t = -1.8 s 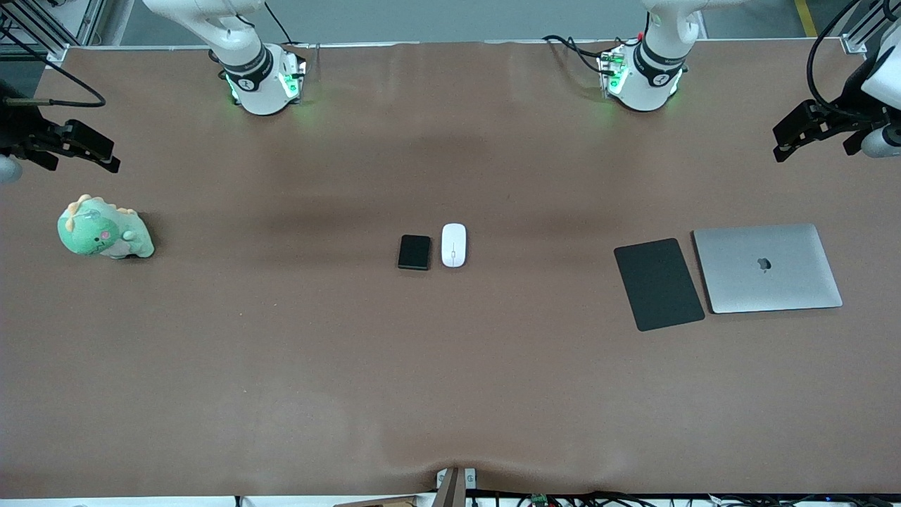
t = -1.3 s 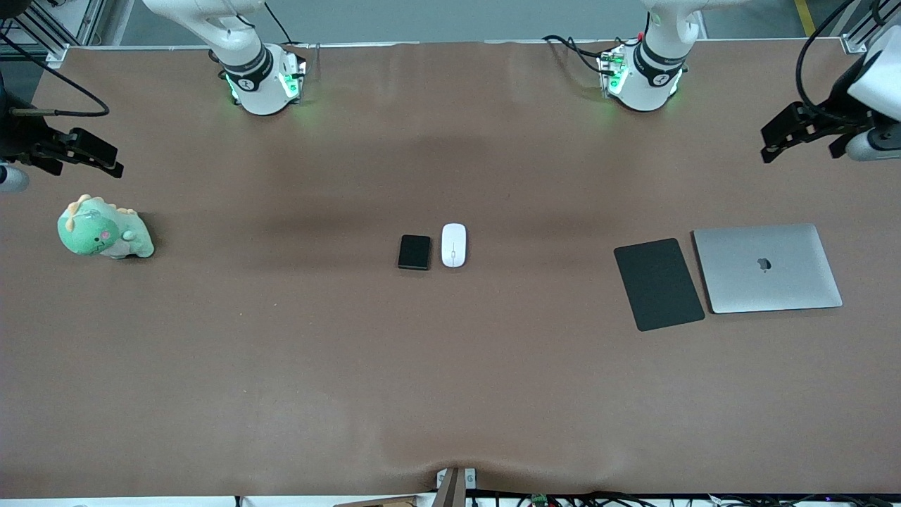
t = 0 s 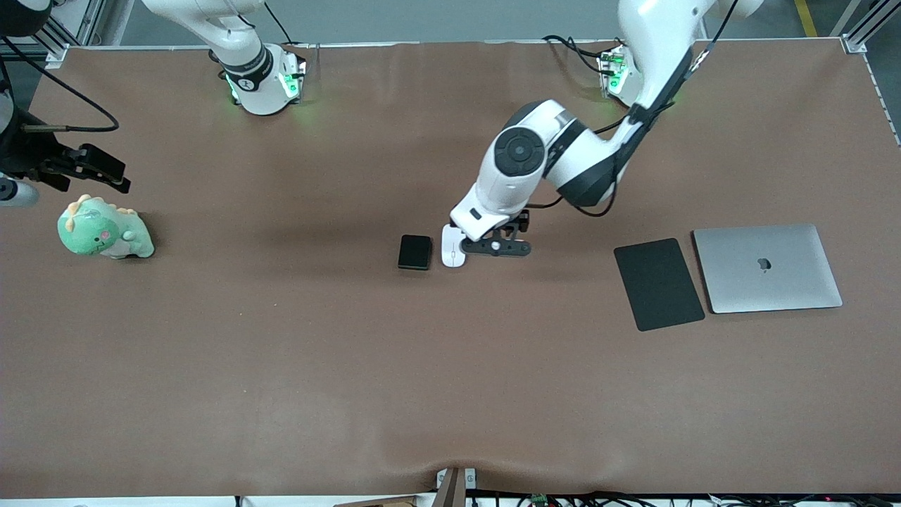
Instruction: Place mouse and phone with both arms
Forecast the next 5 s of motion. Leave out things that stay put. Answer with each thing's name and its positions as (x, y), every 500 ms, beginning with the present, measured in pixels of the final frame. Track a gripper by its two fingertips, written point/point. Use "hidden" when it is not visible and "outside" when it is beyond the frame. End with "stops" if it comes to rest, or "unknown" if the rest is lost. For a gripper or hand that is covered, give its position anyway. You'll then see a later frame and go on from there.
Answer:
white computer mouse: (453, 245) (453, 245) (453, 245) (453, 245) (455, 253) (484, 274) (568, 291) (634, 294) (670, 296) (684, 297) (672, 294)
robot's left gripper: (464, 230)/(505, 232) (443, 233)/(481, 234) (437, 237)/(472, 238) (438, 239)/(469, 238) (440, 240)/(464, 238) (462, 273)/(487, 270) (542, 280)/(571, 274) (641, 289)/(670, 280) (670, 291)/(697, 281) (673, 294)/(697, 286) (659, 291)/(681, 284)
robot's right gripper: (71, 187)/(126, 188) (93, 189)/(148, 187) (92, 193)/(147, 191) (106, 198)/(161, 195) (122, 203)/(175, 199) (194, 242)/(243, 233) (269, 268)/(312, 257) (319, 291)/(358, 280) (373, 281)/(411, 277) (381, 274)/(419, 272) (386, 270)/(423, 271)

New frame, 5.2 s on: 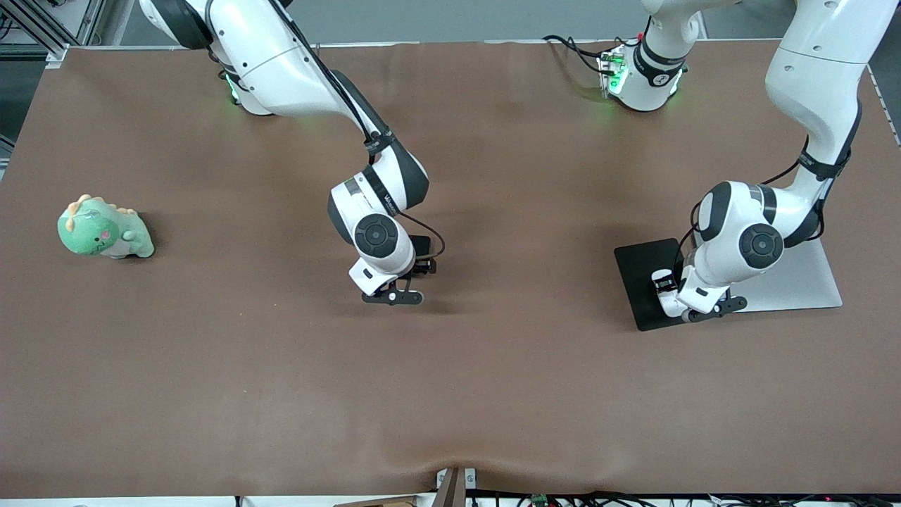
small black phone: (414, 252) (414, 252) (414, 252) (414, 252) (414, 252) (359, 267) (238, 281) (172, 262) (154, 257) (171, 259) (177, 259)
robot's left gripper: (655, 290)/(677, 283) (646, 286)/(669, 280) (648, 293)/(683, 286) (683, 295)/(724, 286) (721, 297)/(768, 284) (744, 286)/(796, 272) (746, 263)/(802, 250) (742, 247)/(801, 234) (747, 231)/(807, 218) (762, 214)/(823, 205) (755, 189)/(817, 183)
robot's right gripper: (387, 269)/(424, 270) (391, 264)/(427, 264) (392, 263)/(427, 264) (393, 263)/(428, 263) (397, 262)/(427, 263) (346, 285)/(377, 291) (217, 294)/(249, 300) (149, 275)/(182, 276) (135, 269)/(166, 270) (155, 270)/(184, 271) (161, 271)/(189, 269)

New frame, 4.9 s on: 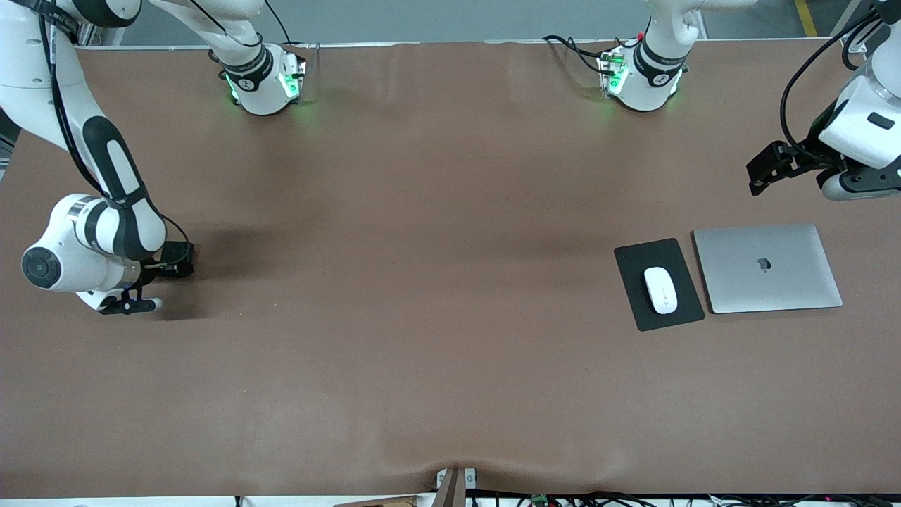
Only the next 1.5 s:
robot's right gripper: (161, 271)/(189, 269) (152, 276)/(186, 274) (139, 291)/(182, 286) (111, 227)/(163, 227)

